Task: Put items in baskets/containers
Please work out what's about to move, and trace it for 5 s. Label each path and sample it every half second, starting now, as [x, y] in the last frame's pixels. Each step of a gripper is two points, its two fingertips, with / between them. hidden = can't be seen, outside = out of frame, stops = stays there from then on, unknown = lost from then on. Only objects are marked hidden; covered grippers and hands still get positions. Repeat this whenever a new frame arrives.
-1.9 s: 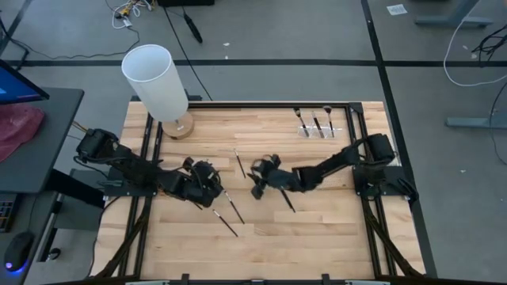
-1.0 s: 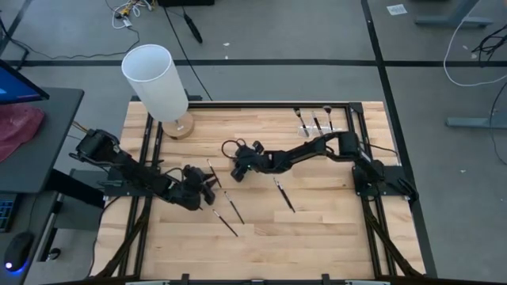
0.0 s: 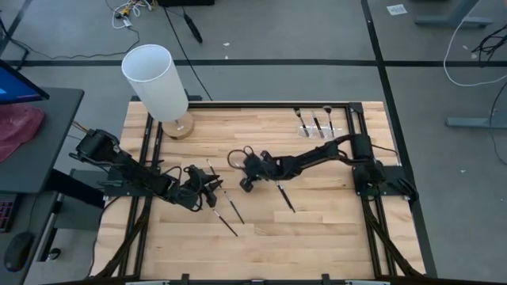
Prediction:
slim black makeup brush: [248, 171] [248, 173] [249, 176] [249, 177] [249, 177] [249, 176] [250, 176] [251, 177] [255, 175] [253, 179] [252, 182]
robot's left gripper: [220, 176]/[223, 180] [220, 175]/[223, 179] [220, 175]/[223, 179] [221, 175]/[224, 179] [222, 175]/[225, 179] [222, 176]/[225, 180] [222, 176]/[225, 180] [224, 180]/[226, 185] [229, 181]/[230, 186] [240, 171]/[241, 182] [245, 173]/[246, 182]

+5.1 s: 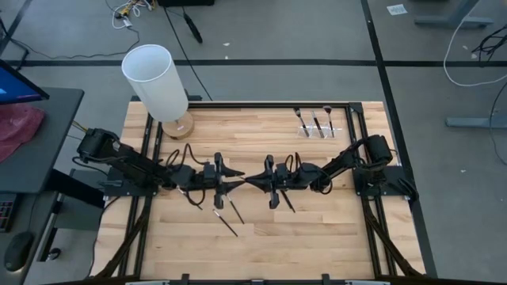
slim black makeup brush: [252, 183] [250, 184] [248, 186] [251, 181] [253, 177] [267, 169] [299, 150] [322, 125] [328, 121] [331, 123] hidden
robot's left gripper: [245, 174]/[246, 181] [246, 179]/[246, 180] [246, 183]/[246, 184] [255, 180]/[255, 181] [257, 178]/[257, 180] [257, 178]/[257, 181] [251, 171]/[252, 179] [248, 172]/[250, 180] stops
robot's right gripper: [247, 180]/[247, 180] [247, 181]/[247, 181] [255, 186]/[254, 182] [272, 188]/[273, 180] [256, 187]/[258, 180] [253, 185]/[253, 184] [288, 157]/[288, 156] [324, 115]/[325, 115] [332, 117]/[333, 117] [332, 122]/[334, 122] [330, 118]/[333, 117]

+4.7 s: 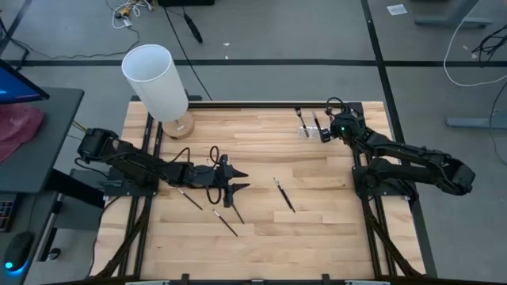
black brush with silver ferrule: [286, 197] [286, 197] [286, 197] [286, 197] [287, 197] [288, 196] [292, 195] [294, 192] [293, 191] [289, 184] [284, 186]
robot's left gripper: [248, 175]/[250, 184] [248, 175]/[250, 184] [248, 175]/[250, 184] [248, 174]/[250, 182] [248, 172]/[250, 180] [248, 171]/[250, 179] [248, 171]/[250, 180] [248, 171]/[250, 180] [248, 171]/[250, 180] [248, 175]/[250, 184] [261, 180]/[261, 189]
robot's right gripper: [332, 123]/[334, 122] [324, 113]/[328, 111] [290, 150]/[291, 148] [279, 192]/[280, 189] [283, 191]/[286, 184] [283, 191]/[287, 185] [289, 193]/[292, 187] [291, 192]/[293, 187] [291, 189]/[291, 189] [289, 181]/[289, 181] [280, 183]/[280, 183]

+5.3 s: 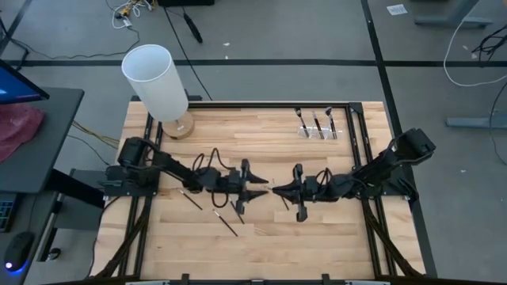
black brush with silver ferrule: [281, 191] [278, 193] [276, 193] [265, 194] [265, 188] [273, 183] [292, 172] [313, 135] [321, 120] [320, 122] [319, 123]
robot's left gripper: [269, 183]/[268, 193] [271, 186]/[270, 195] [270, 194]/[270, 195] [269, 192]/[269, 193] stops
robot's right gripper: [273, 191]/[273, 191] [271, 194]/[271, 194] [270, 196]/[270, 195] [290, 195]/[292, 187] [272, 200]/[273, 191] [266, 192]/[266, 190] [285, 171]/[285, 170] [313, 124]/[313, 124] [318, 114]/[318, 114] [315, 121]/[316, 121] [315, 124]/[318, 122]

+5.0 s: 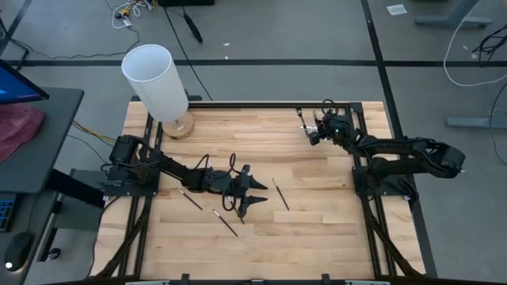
black brush with silver ferrule: [190, 199] [190, 199] [190, 199] [190, 199] [190, 199] [190, 199] [190, 199] [198, 192] [208, 188] [217, 182] [217, 183]
robot's left gripper: [268, 188]/[268, 199] [268, 189]/[268, 199] [267, 187]/[267, 197] [252, 186]/[253, 196] [211, 180]/[216, 186] [180, 193]/[185, 196] [175, 197]/[187, 198] [189, 185]/[198, 187] [202, 179]/[210, 182] [205, 182]/[211, 184] [212, 181]/[218, 183]
robot's right gripper: [315, 124]/[318, 122] [314, 116]/[318, 114] [292, 135]/[295, 132] [275, 175]/[275, 174] [264, 183]/[265, 182] [262, 176]/[263, 175] [262, 171]/[263, 170] stops

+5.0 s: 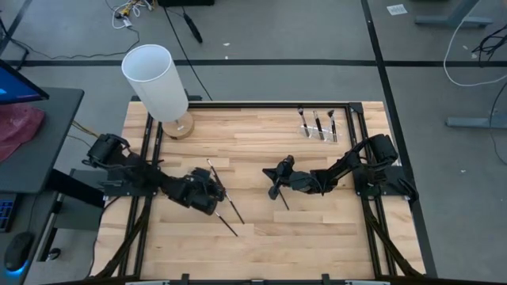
black brush with silver ferrule: [217, 183] hidden hidden hidden hidden hidden [193, 185] [193, 185] [193, 185] hidden [189, 184]
robot's left gripper: [212, 181]/[218, 183] [210, 175]/[220, 177] [205, 178]/[210, 180] [200, 179]/[204, 181] [197, 177]/[203, 181] [196, 176]/[203, 180] [195, 176]/[200, 179] [197, 174]/[200, 176] [198, 177]/[199, 178] [200, 181]/[200, 181] [192, 169]/[195, 172]

